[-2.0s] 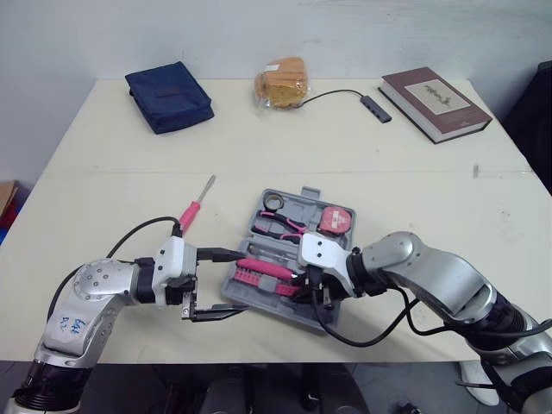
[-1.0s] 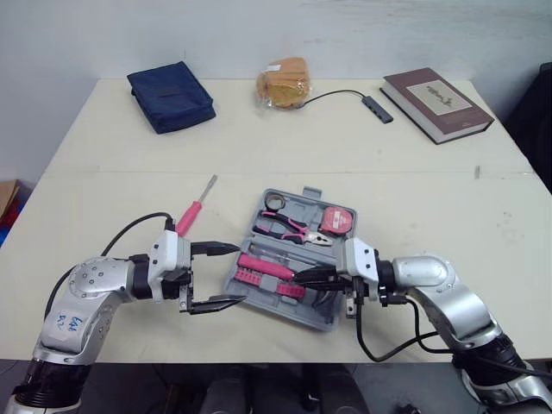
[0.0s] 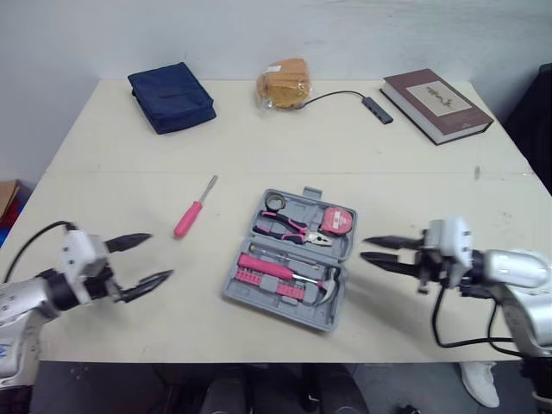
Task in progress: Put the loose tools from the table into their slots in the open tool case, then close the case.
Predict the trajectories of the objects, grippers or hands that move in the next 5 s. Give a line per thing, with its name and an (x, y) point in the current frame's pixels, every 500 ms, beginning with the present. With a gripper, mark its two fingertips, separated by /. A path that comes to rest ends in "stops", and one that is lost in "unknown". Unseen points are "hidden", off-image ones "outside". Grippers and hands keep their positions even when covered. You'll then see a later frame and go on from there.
pink-handled screwdriver: (193, 210) (193, 210) (193, 210) (195, 210) (206, 213) (234, 241) (262, 270) (284, 295) stops
left gripper: (152, 235)/(173, 271) (21, 276)/(64, 287) (97, 233)/(133, 246) (164, 201)/(191, 214) (189, 215)/(205, 223) (218, 237)/(225, 249) (246, 260)/(246, 275) (267, 279)/(261, 296) (273, 271)/(260, 305) (281, 270)/(273, 296) (286, 284)/(282, 298)
right gripper: (363, 240)/(360, 254) (550, 246)/(517, 273) (488, 214)/(456, 248) (431, 190)/(400, 231) (399, 202)/(376, 250) (393, 222)/(376, 272) (388, 242)/(375, 295) (383, 258)/(375, 311) (382, 258)/(373, 310) (383, 258)/(374, 309) (386, 261)/(376, 311)

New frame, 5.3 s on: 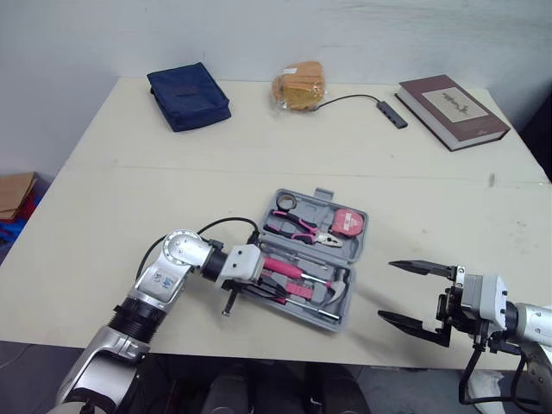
grey plastic tool case: (300, 260) (300, 260) (300, 260) (300, 260) (299, 261) (299, 263) (299, 263) (301, 264) (300, 263) (297, 260) (301, 245)
pink-handled screwdriver: (285, 299) (283, 299) (283, 299) (284, 301) (287, 305) (290, 309) (291, 311) (292, 311) (291, 310) (289, 306) (292, 293)
left gripper: (288, 294)/(285, 302) (282, 278)/(279, 285) (264, 245)/(262, 250) (248, 234)/(249, 239) (235, 235)/(238, 242) (221, 235)/(226, 246) (230, 231)/(235, 240) (253, 222)/(257, 227) (257, 222)/(261, 225) (259, 220)/(262, 223) (258, 209)/(262, 211)
right gripper: (388, 263)/(378, 312) (392, 264)/(380, 304) (383, 268)/(374, 287) (364, 273)/(363, 277) (370, 264)/(368, 270) (376, 256)/(373, 263) (368, 246)/(365, 252) (351, 234)/(348, 238) (346, 235)/(344, 238) (344, 232)/(341, 236) (349, 220)/(347, 225)

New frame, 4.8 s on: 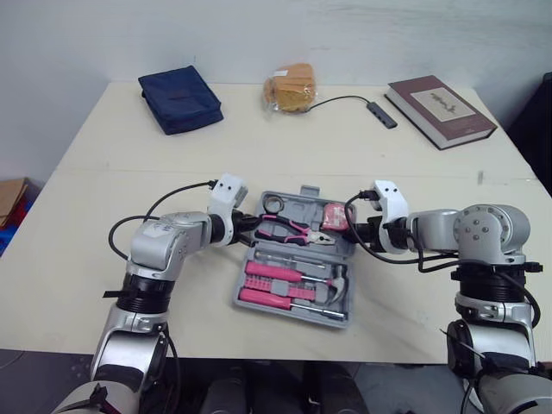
grey plastic tool case: (297, 258) (308, 227) (309, 258) (314, 272) (316, 271) (312, 269) (310, 262) (315, 259) (312, 258) (310, 258) (303, 258)
pink-handled screwdriver: (288, 304) (298, 275) hidden hidden hidden hidden hidden hidden hidden hidden hidden
pink-handled claw hammer: (299, 277) (306, 250) hidden hidden hidden hidden hidden hidden hidden hidden hidden
left gripper: (260, 218)/(262, 221) (256, 194)/(261, 198) (226, 204)/(244, 231) (186, 223)/(204, 250) (233, 215)/(238, 225) (274, 219)/(275, 223) (267, 241)/(267, 245) (266, 231)/(267, 234) (313, 244)/(313, 248) (331, 252)/(331, 256) (328, 250)/(328, 254)
right gripper: (344, 230)/(342, 235) (357, 204)/(354, 209) (382, 225)/(366, 249) (420, 260)/(401, 288) (374, 301)/(371, 310) (344, 307)/(343, 311) (347, 276)/(346, 279) (365, 257)/(363, 261) (358, 260)/(356, 264) (342, 271)/(340, 274) (334, 270)/(332, 274)

